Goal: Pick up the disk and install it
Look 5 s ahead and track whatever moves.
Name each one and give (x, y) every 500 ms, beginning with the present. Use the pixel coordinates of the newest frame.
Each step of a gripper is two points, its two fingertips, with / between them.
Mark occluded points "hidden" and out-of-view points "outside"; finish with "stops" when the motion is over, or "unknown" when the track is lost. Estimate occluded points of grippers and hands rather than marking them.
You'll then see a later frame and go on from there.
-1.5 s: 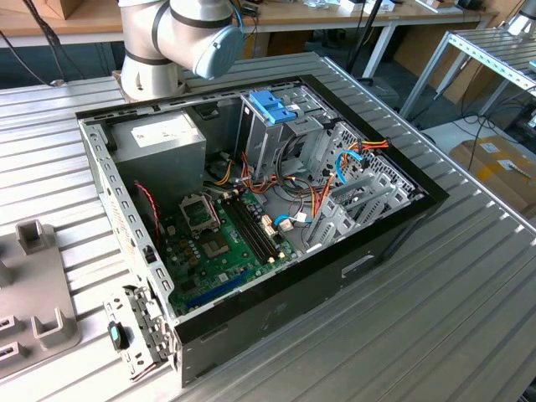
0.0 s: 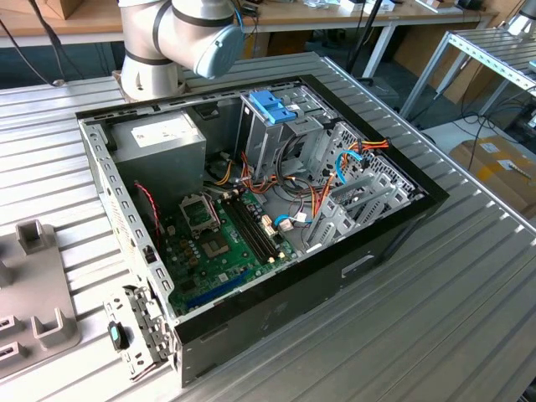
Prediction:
hard disk in blue caddy: hidden hidden hidden (0, 94) (0, 92) (0, 90) (0, 88) (0, 86) (12, 84) (32, 81) (63, 77)
gripper: outside outside outside outside outside outside outside outside outside (17, 43)/(20, 55) (56, 39)/(61, 51)

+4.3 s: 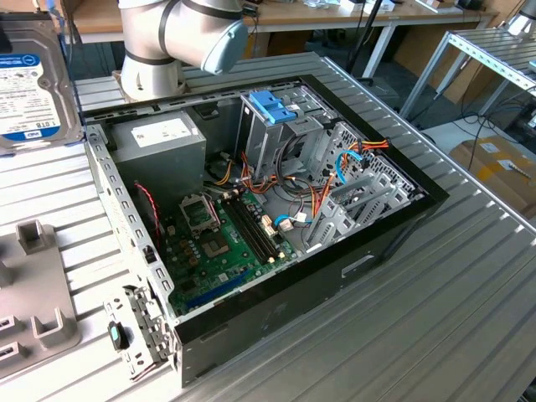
hard disk in blue caddy: (19, 82) (50, 78) (78, 75) (104, 72) (127, 68) (151, 66) (170, 64) (189, 62) (207, 60) (225, 58) (241, 56)
gripper: (4, 44)/(6, 57) (39, 41)/(42, 53) (76, 37)/(81, 49) (109, 35)/(115, 46) (131, 33)/(137, 44) (153, 31)/(160, 41) (172, 30)/(180, 40) (196, 28)/(204, 37) (215, 26)/(223, 35) (231, 25)/(239, 34) (244, 24)/(253, 33)

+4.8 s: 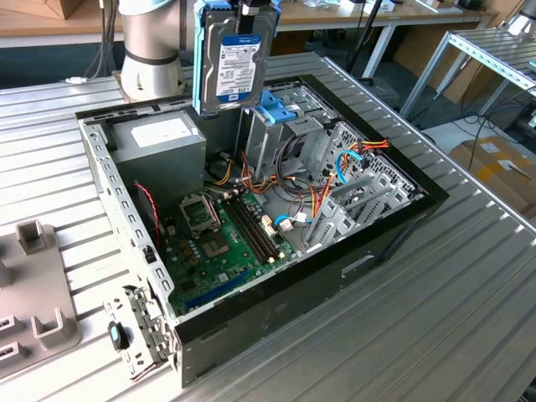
hard disk in blue caddy: (235, 56) (249, 55) (265, 53) (280, 51) (287, 51) (293, 50) (297, 50) (298, 51) (300, 53) (302, 54) (305, 57)
gripper: (240, 24)/(248, 33) (251, 23)/(260, 32) (266, 22)/(275, 31) (288, 21)/(297, 28) (301, 19)/(310, 27) (303, 19)/(312, 27) (303, 20)/(313, 27) (305, 21)/(314, 28) (306, 22)/(316, 30) (308, 23)/(317, 31) (310, 25)/(319, 32)

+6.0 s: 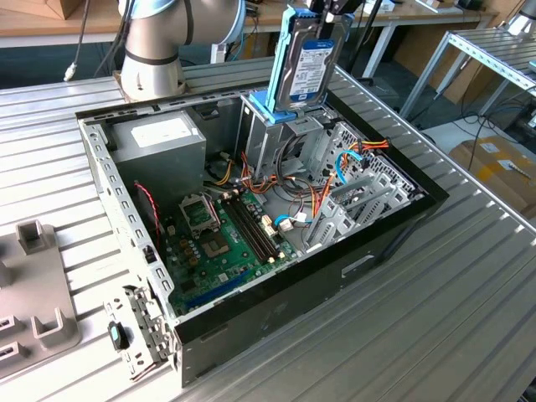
hard disk in blue caddy: (309, 61) (313, 64) (317, 67) (322, 71) (326, 76) (329, 79) (334, 84) (338, 87) (342, 91) (346, 95) (346, 95)
gripper: (315, 29)/(325, 37) (319, 32)/(329, 40) (323, 35)/(334, 44) (327, 38)/(337, 47) (332, 42)/(343, 51) (337, 46)/(348, 55) (342, 50)/(354, 60) (347, 54)/(359, 64) (351, 57)/(363, 67) (355, 61)/(367, 70) (356, 61)/(368, 71)

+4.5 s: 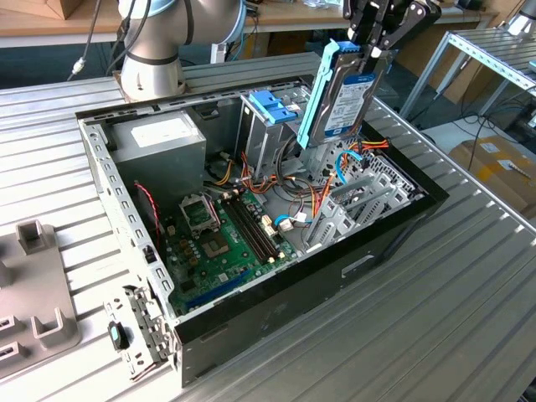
hard disk in blue caddy: (346, 95) (346, 95) (347, 95) (347, 94) (348, 91) (349, 89) (350, 87) stops
gripper: (355, 61)/(367, 70) (356, 61)/(368, 71) (356, 61)/(368, 71) (357, 60)/(369, 70) (358, 57)/(370, 67) (359, 53)/(372, 63) (360, 53)/(372, 63) stops

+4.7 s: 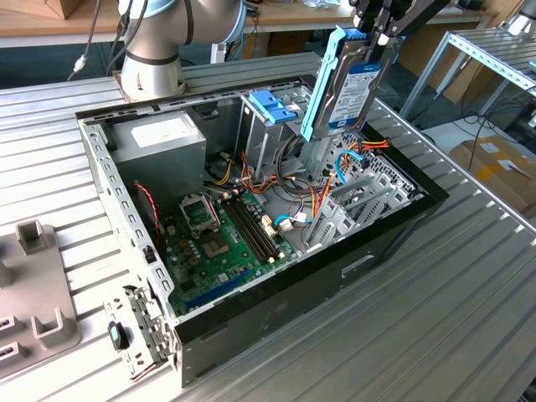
hard disk in blue caddy: (352, 84) (356, 88) (361, 94) (368, 101) (374, 106) (380, 112) (386, 118) (392, 124) (396, 127) stops
gripper: (361, 49)/(373, 59) (365, 53)/(378, 63) (373, 58)/(386, 69) (381, 65)/(394, 75) (387, 69)/(401, 81) (394, 75)/(409, 86) (402, 81)/(417, 92) (409, 86)/(425, 98) (413, 89)/(429, 101) stops

